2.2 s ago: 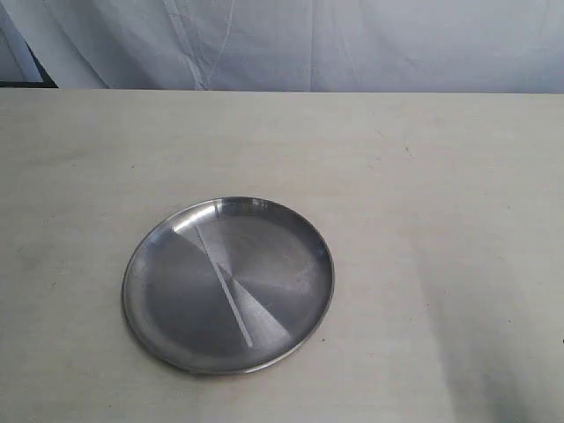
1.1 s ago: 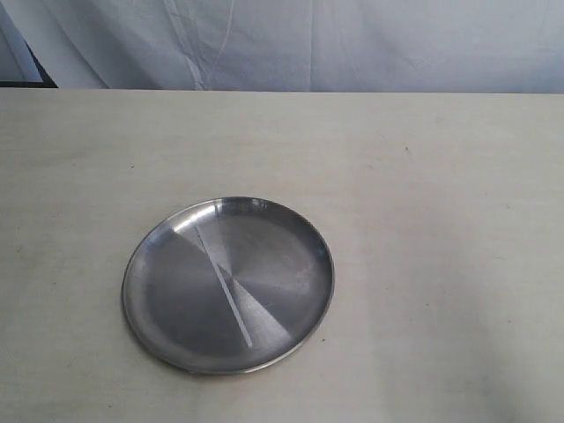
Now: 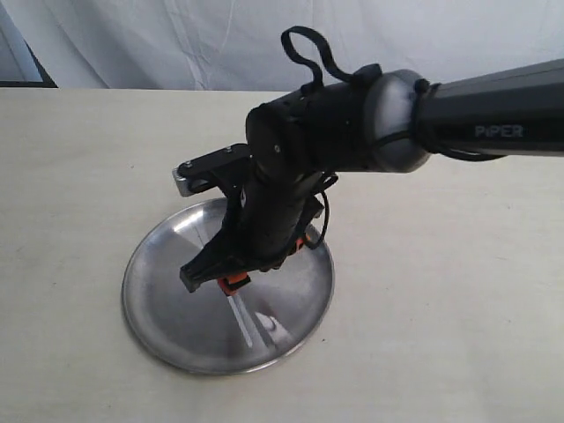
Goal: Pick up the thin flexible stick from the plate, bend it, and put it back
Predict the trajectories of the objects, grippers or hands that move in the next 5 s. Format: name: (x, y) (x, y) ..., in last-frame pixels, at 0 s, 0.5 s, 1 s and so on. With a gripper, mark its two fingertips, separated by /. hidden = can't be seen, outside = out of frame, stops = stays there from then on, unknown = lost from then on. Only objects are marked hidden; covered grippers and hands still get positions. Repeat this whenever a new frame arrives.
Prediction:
thin translucent glow stick: (224, 286) (224, 286) (224, 276) (217, 262) (205, 275) (119, 309) (76, 282) hidden (2, 382) (1, 376) (1, 367)
robot's left gripper: outside outside outside outside outside outside outside outside outside (7, 255)/(6, 256) outside
robot's right gripper: (220, 293)/(258, 268) (222, 322)/(252, 299) (248, 318)/(250, 315) (237, 276)/(240, 274) (228, 296)/(231, 293) (177, 365)/(180, 360) (92, 302)/(96, 299) (27, 366)/(32, 361) (6, 401)/(11, 396) (12, 419)/(17, 413) outside/(54, 327)

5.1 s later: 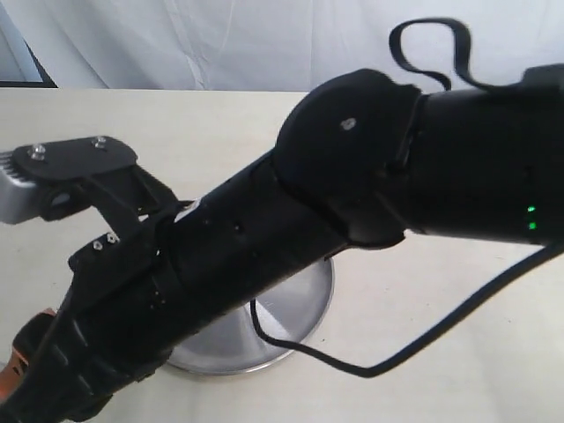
thin translucent glow stick: (1, 366) (3, 331) (8, 294) (8, 308) (8, 321) (6, 330) (10, 339) (27, 328) (173, 245) (237, 248) (248, 266)
robot's right gripper: outside/(46, 351) (21, 369)/(26, 364) (31, 377)/(36, 372) (36, 421)/(40, 415) outside outside outside outside (210, 294)/(213, 291) (269, 312)/(272, 309) (241, 303)/(271, 278)

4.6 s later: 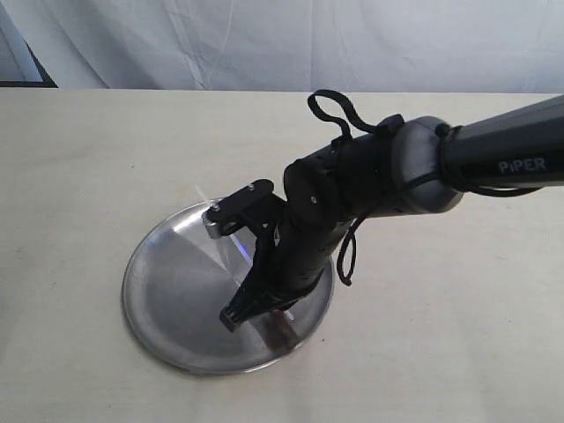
thin translucent glow stick: (244, 253) (249, 269) stops
robot's right gripper: (264, 308)/(269, 304) (244, 291)/(263, 275) (230, 159)/(230, 159) (253, 66)/(253, 66) (291, 82)/(291, 82) (301, 97)/(301, 97) (498, 208)/(498, 208) outside stops

